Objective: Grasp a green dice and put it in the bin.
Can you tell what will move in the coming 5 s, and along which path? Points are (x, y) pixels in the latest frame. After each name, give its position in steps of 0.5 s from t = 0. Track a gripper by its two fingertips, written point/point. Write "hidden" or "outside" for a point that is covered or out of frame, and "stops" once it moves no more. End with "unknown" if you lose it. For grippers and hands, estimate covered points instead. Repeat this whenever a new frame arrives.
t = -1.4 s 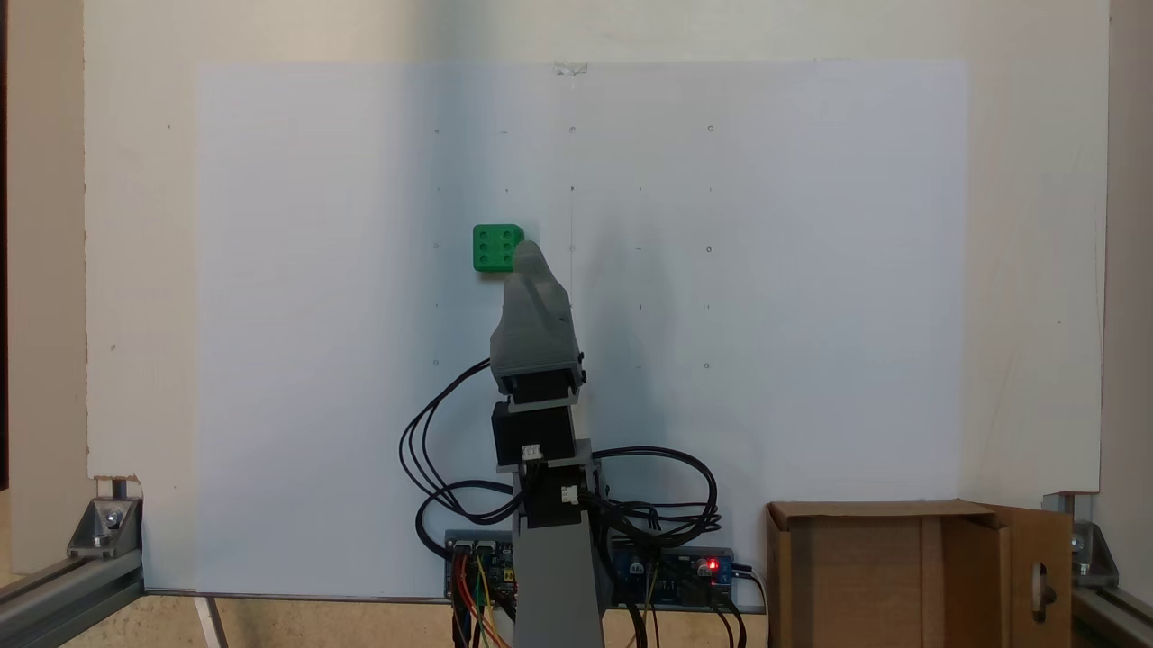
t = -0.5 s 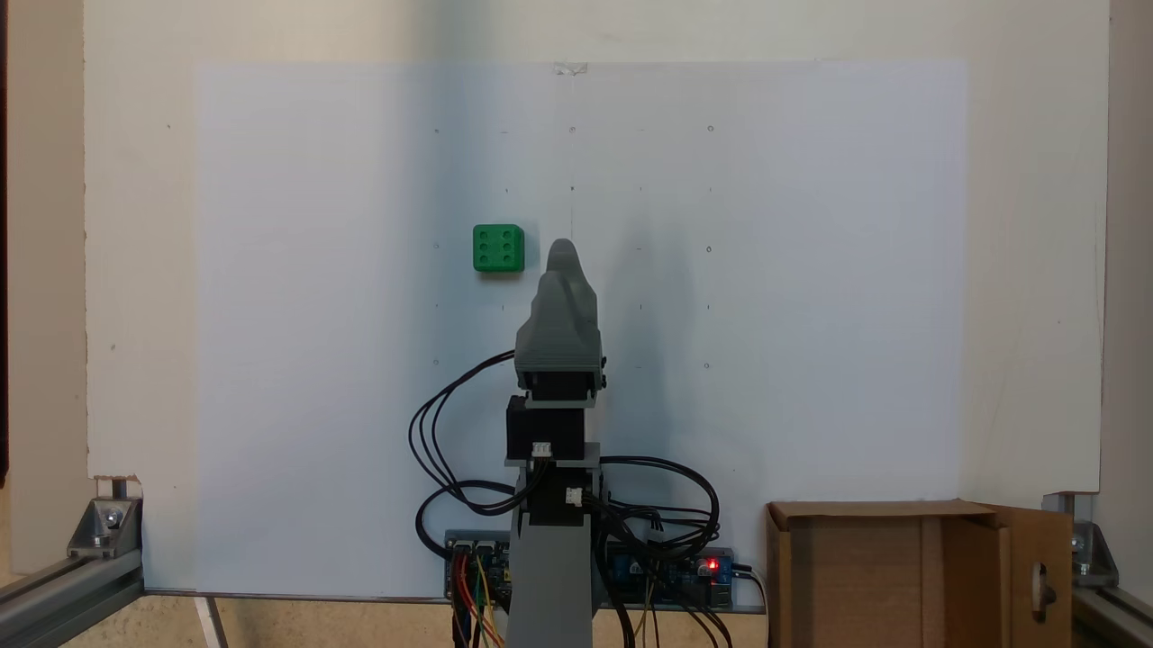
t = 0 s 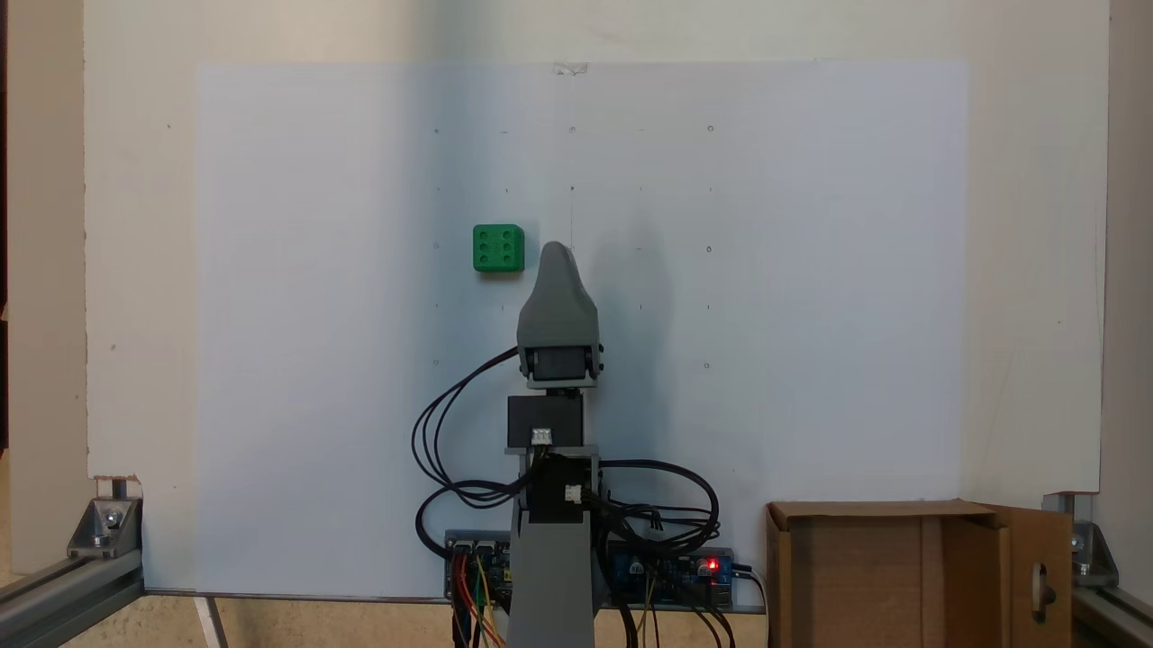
gripper: (554, 235)/(557, 250) (553, 162)/(554, 208) (545, 190)/(530, 261) (527, 257)/(509, 329) (501, 256)/(486, 328) (488, 232)/(475, 301) (491, 219)/(477, 287) (513, 197)/(493, 264) (513, 200)/(493, 266) (507, 208)/(490, 272) (511, 213)/(493, 275)

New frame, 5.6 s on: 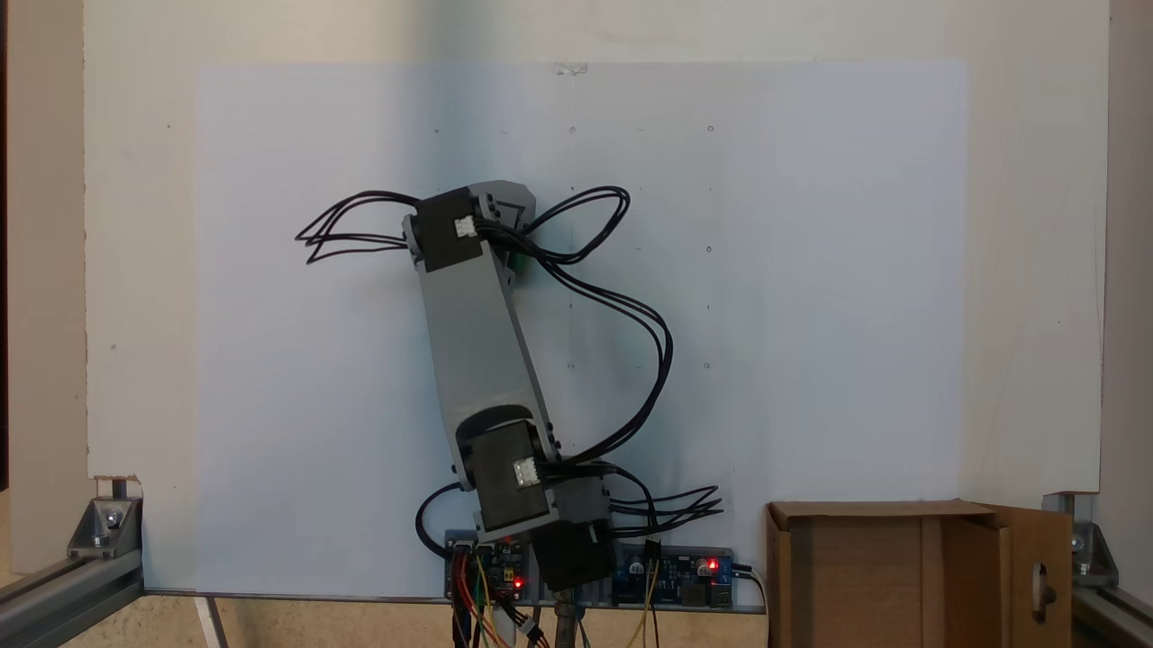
green dice: (503, 252) (501, 252) (501, 252) hidden hidden hidden hidden (899, 580) (891, 572) (876, 559) (868, 553)
gripper: (518, 214)/(499, 274) (511, 233)/(498, 277) (509, 245)/(500, 277) (512, 261)/(502, 296) (542, 273)/(526, 309) (722, 227)/(690, 255) (893, 374)/(848, 383) (948, 592)/(900, 585) (977, 607)/(902, 597) (998, 602)/(917, 591) (983, 361)/(886, 378)

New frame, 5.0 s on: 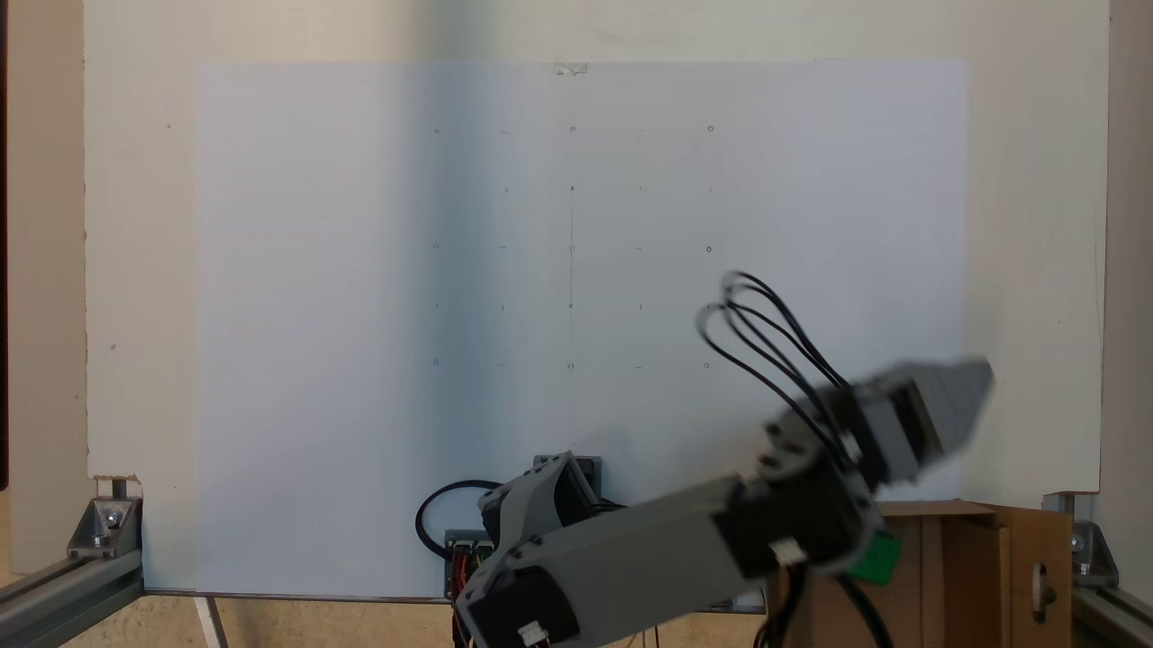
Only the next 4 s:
gripper: (983, 361)/(886, 378) (603, 107)/(580, 188) (538, 154)/(531, 225) (541, 197)/(536, 251) (556, 186)/(547, 225) (567, 226)/(560, 257) (560, 242)/(559, 255) (552, 295)/(550, 269) (555, 286)/(553, 266)

